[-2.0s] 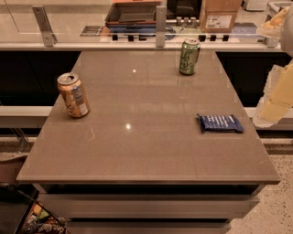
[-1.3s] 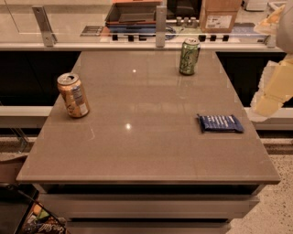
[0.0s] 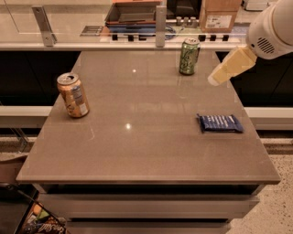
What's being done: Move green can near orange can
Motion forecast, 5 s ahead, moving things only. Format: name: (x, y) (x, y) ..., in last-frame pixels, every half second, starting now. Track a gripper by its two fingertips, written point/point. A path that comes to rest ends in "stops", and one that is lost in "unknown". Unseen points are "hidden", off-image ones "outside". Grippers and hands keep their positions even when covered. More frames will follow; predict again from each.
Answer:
robot gripper with yellow fingers: (212, 81)/(250, 29) (211, 78)/(249, 29) (207, 71)/(246, 28) (200, 65)/(239, 29) (190, 61)/(226, 30) (181, 60)/(215, 31) (175, 60)/(208, 33) (175, 60)/(206, 36) (179, 59)/(204, 39) (177, 56)/(198, 39) (179, 52)/(191, 42)

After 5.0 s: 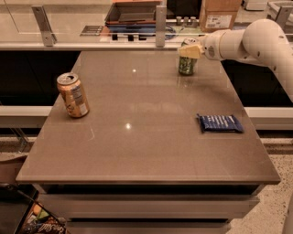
green soda can: (189, 57) (187, 57) (186, 57) (182, 54) (178, 52) (163, 56) (149, 59) (138, 67) (128, 74) (119, 81) (113, 86)
robot gripper with yellow fingers: (179, 52)/(191, 42) (178, 52)/(189, 42) (178, 51)/(188, 42) (173, 49)/(184, 39) (169, 47)/(179, 36) (154, 50)/(166, 38) (138, 54)/(152, 41) (126, 63)/(140, 47) (116, 71)/(130, 54) (105, 78)/(119, 60) (99, 84)/(113, 66)

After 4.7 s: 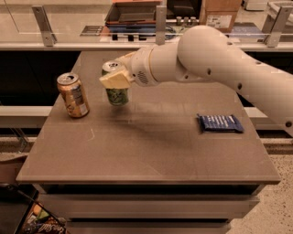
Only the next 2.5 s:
green soda can: (115, 83) (111, 88) (107, 93) stops
robot gripper with yellow fingers: (102, 81)/(115, 63) (98, 86)/(112, 67) (94, 91)/(108, 72) (95, 92)/(110, 74) (94, 92)/(109, 73) (92, 92)/(109, 72)

